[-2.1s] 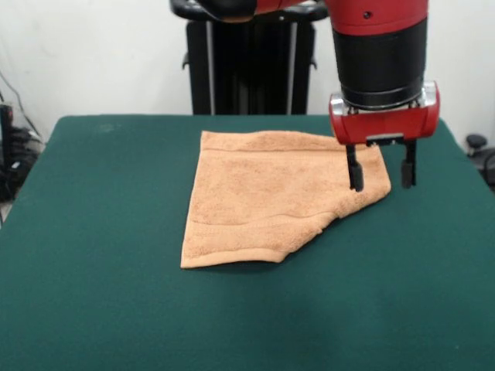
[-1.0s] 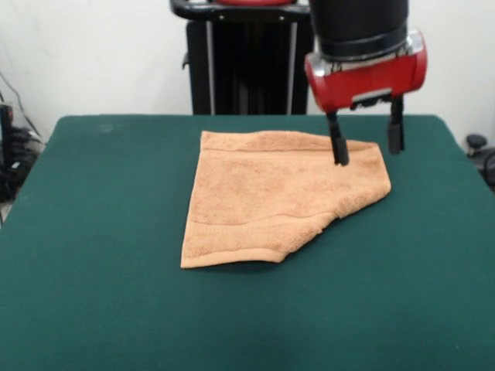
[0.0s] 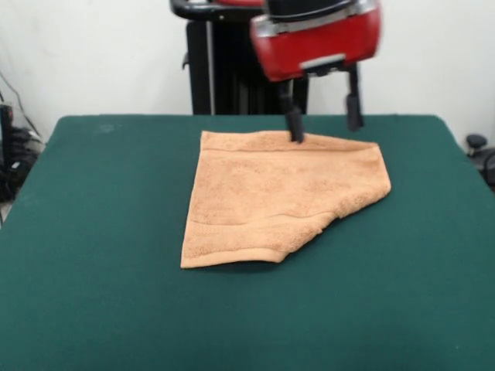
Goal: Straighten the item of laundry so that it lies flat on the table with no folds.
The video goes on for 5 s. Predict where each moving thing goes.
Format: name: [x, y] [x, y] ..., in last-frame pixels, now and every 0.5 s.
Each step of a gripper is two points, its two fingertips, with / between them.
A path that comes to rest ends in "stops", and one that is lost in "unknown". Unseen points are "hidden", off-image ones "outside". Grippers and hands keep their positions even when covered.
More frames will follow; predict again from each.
gripper: [354, 126]/[311, 135] [267, 143]/[228, 152] [214, 153]/[178, 162] [228, 171]/[194, 180] [261, 192]/[228, 201] [271, 196]/[240, 205] [264, 199]/[234, 208] [242, 212]/[214, 221] [237, 219]/[211, 229] [221, 206]/[194, 216] [197, 180]/[170, 189]

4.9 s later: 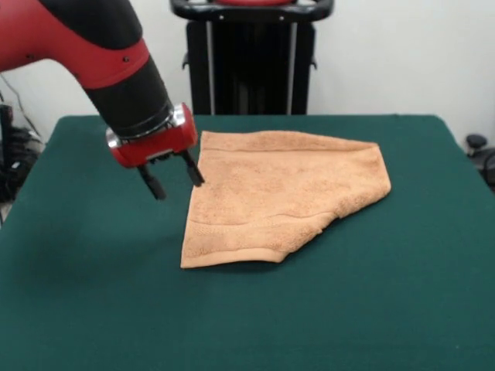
gripper: [200, 184]/[172, 193] [203, 164]/[177, 174] [206, 165]/[182, 174] [213, 166]/[190, 175] [218, 171]/[196, 180] [218, 172]/[195, 180] [219, 172]/[196, 180] [211, 180]/[211, 180] stops

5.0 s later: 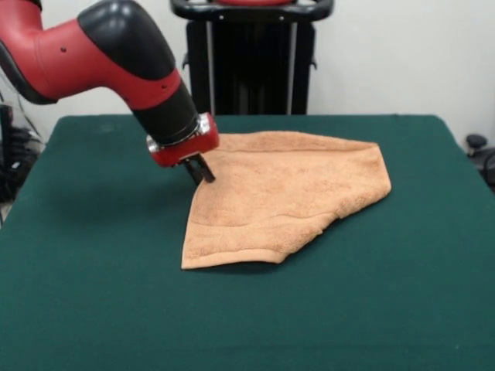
orange towel: [273, 192] [257, 192] [228, 194] [203, 195] [167, 195] [143, 174] [145, 155] [148, 126] [134, 92] [134, 78] [113, 85]
gripper: [211, 180]/[211, 180] [194, 180]/[194, 180] [160, 182]/[160, 182] [138, 187]/[138, 187] [98, 162]/[98, 162] [103, 93]/[103, 93] [140, 58]/[140, 58] [161, 15]/[161, 15] outside outside outside

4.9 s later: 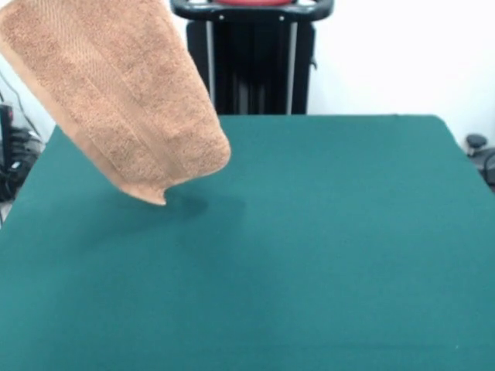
orange towel: [111, 85] [119, 87] [113, 107] [77, 115] [142, 73] [316, 31] [236, 54] [174, 59] [136, 66] [154, 87] [136, 120]

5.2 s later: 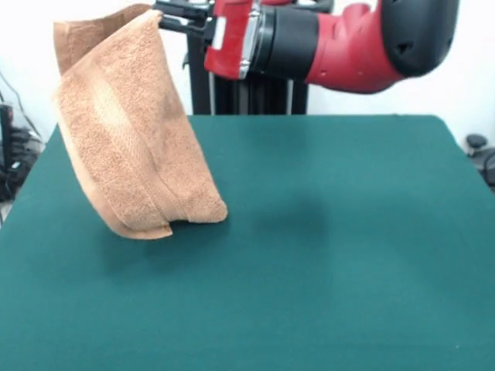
orange towel: [128, 133] [116, 117] [113, 111] [105, 179] [84, 216] [85, 221] stops
gripper: [156, 17]/[156, 17] outside outside [194, 27]/outside [266, 61]/[274, 30] [306, 58]/[312, 28] outside outside outside [195, 25]/outside [187, 85]/[176, 50]

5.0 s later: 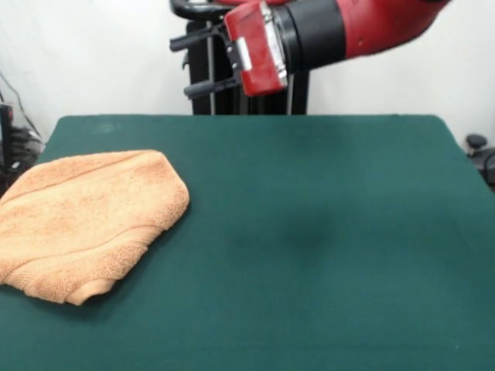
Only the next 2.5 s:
gripper: [186, 90]/[175, 57] [179, 121]/[171, 91] [165, 164]/[157, 137] [160, 194]/[153, 170] [167, 201]/[160, 177] [180, 207]/[171, 183]

